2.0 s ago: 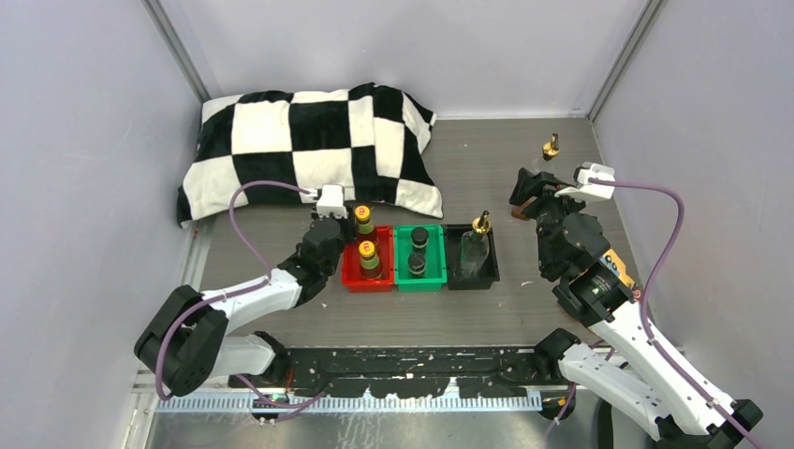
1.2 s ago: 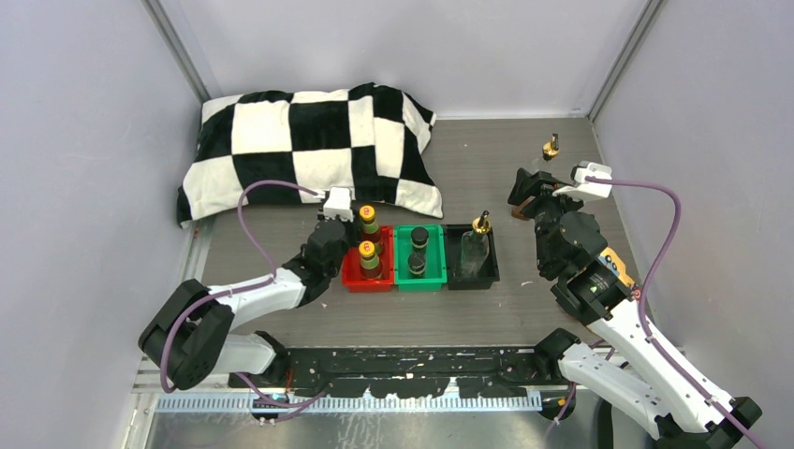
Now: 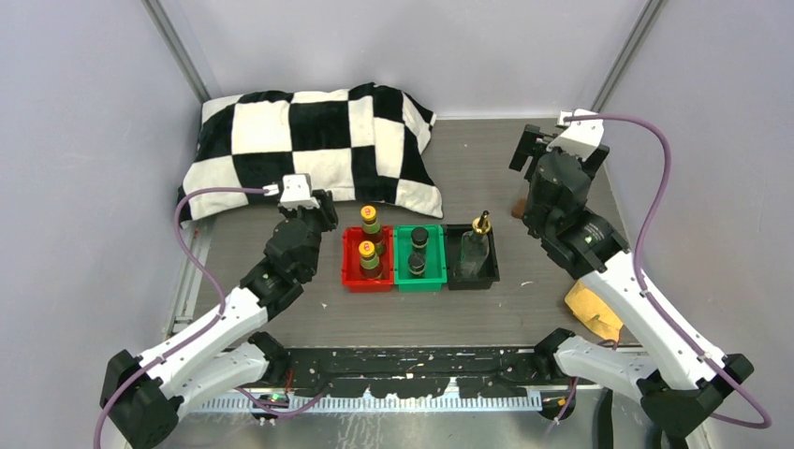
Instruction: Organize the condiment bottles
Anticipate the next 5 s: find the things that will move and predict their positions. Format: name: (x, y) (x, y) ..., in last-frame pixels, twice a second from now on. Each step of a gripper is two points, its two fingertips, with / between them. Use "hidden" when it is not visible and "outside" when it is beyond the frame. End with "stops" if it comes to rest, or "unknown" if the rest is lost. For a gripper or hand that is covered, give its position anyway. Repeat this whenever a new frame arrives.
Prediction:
robot's left gripper: (312, 192)/(328, 190) (319, 195)/(335, 194) (321, 196)/(337, 195) (323, 196)/(339, 195) (323, 198)/(339, 197) stops
robot's right gripper: (535, 140)/(578, 153) (561, 160)/(599, 173) (515, 225)/(548, 223) (483, 256)/(508, 246) (473, 254)/(498, 243) (458, 239)/(485, 227) (469, 227)/(485, 221) (467, 218)/(483, 213) (463, 211)/(479, 206) (467, 201)/(482, 197) (462, 197)/(477, 194)

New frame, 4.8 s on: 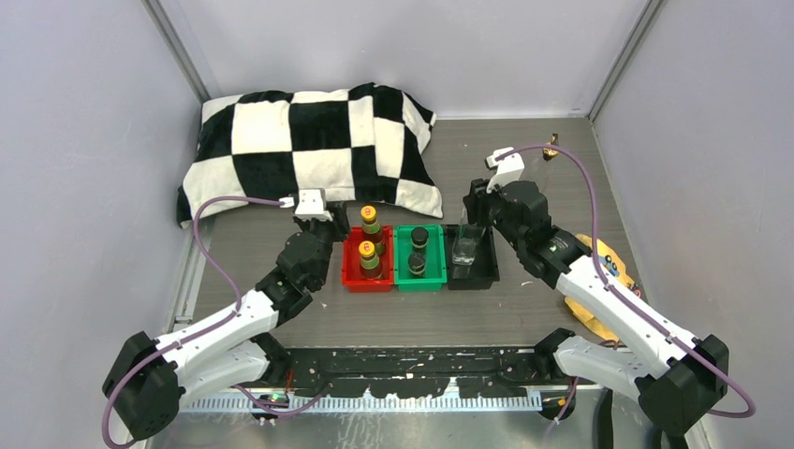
robot's right gripper: (465, 199)/(480, 195) (462, 195)/(476, 192) (462, 191)/(477, 187) (462, 190)/(477, 186) (463, 190)/(477, 186) (466, 191)/(481, 187) (467, 191)/(481, 187) (463, 203)/(488, 195) (459, 208)/(485, 199) (455, 201)/(483, 190) (489, 183)/(523, 179)

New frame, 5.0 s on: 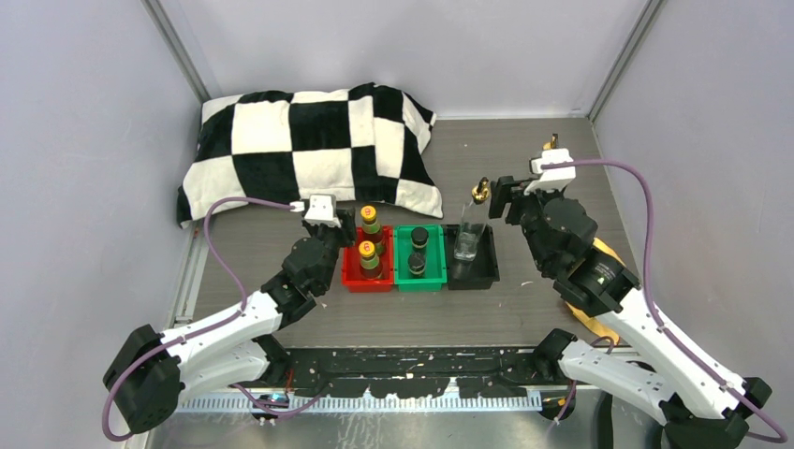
glass bottle with brown liquid: (533, 186) (533, 186) (533, 186) (533, 186) (533, 186) (534, 186) (539, 187) (547, 195) (547, 212) (539, 233) (523, 242)
robot's left gripper: (335, 205)/(352, 206) (335, 204)/(352, 205) (338, 202)/(354, 203) (340, 205)/(357, 206) (343, 203)/(359, 205) (344, 202)/(360, 203) (344, 202)/(360, 203) (344, 202)/(361, 203) (341, 201)/(358, 202) (332, 198)/(349, 198) (313, 188)/(330, 189)
robot's right gripper: (492, 182)/(527, 178) (522, 170)/(563, 179) (538, 163)/(574, 176) (535, 153)/(569, 166) (538, 143)/(569, 156) (548, 147)/(562, 153) (553, 149)/(568, 155) (570, 148)/(586, 155) (578, 175)/(595, 181) (567, 191)/(584, 195) (546, 195)/(562, 197)

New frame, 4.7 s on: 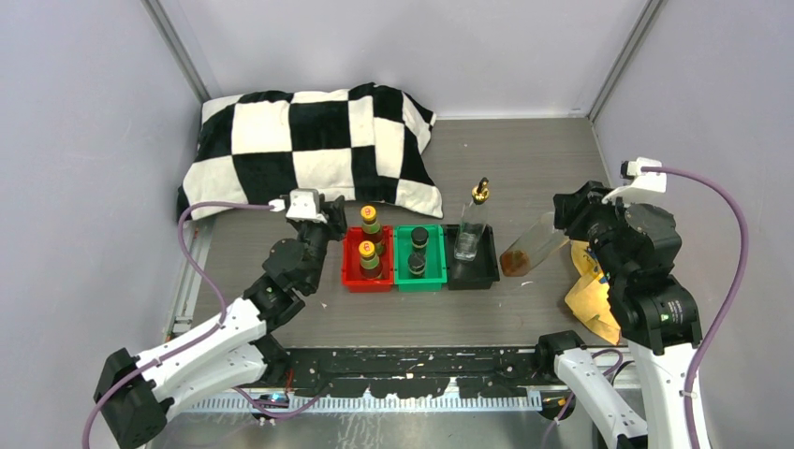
glass bottle with brown liquid: (536, 243) (510, 242) (485, 240) (473, 241) (472, 243) (471, 245) (471, 248) stops
robot's left gripper: (324, 194)/(341, 194) (305, 186)/(323, 187) stops
robot's right gripper: (557, 194)/(574, 197) (532, 191)/(547, 192) (489, 190)/(504, 188) (475, 195)/(491, 191) (462, 207)/(479, 203) (464, 205)/(481, 204) (470, 205)/(487, 205) (472, 208)/(489, 209) (476, 203)/(493, 204) stops

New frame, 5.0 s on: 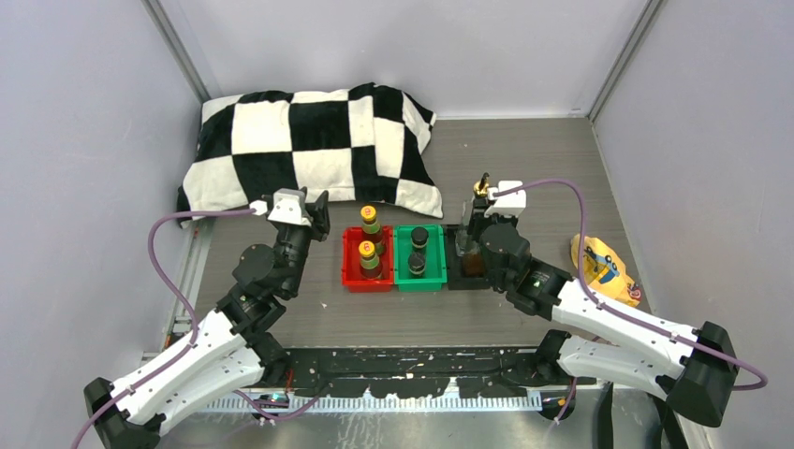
robot's left gripper: (307, 187)/(325, 189) (307, 187)/(326, 190) (308, 187)/(326, 190) (308, 187)/(326, 190) (310, 187)/(328, 190) (310, 187)/(328, 190) (310, 187)/(328, 190) (311, 188)/(329, 190) (311, 187)/(329, 190) (308, 186)/(327, 189) (268, 170)/(289, 173)
robot's right gripper: (478, 202)/(495, 202) (471, 204)/(488, 204) (472, 204)/(489, 204) (474, 205)/(491, 205) (474, 205)/(490, 206) (473, 206)/(489, 206) (473, 206)/(490, 207) (465, 205)/(494, 207) (459, 205)/(500, 206) (462, 192)/(507, 192) (530, 173)/(578, 173)

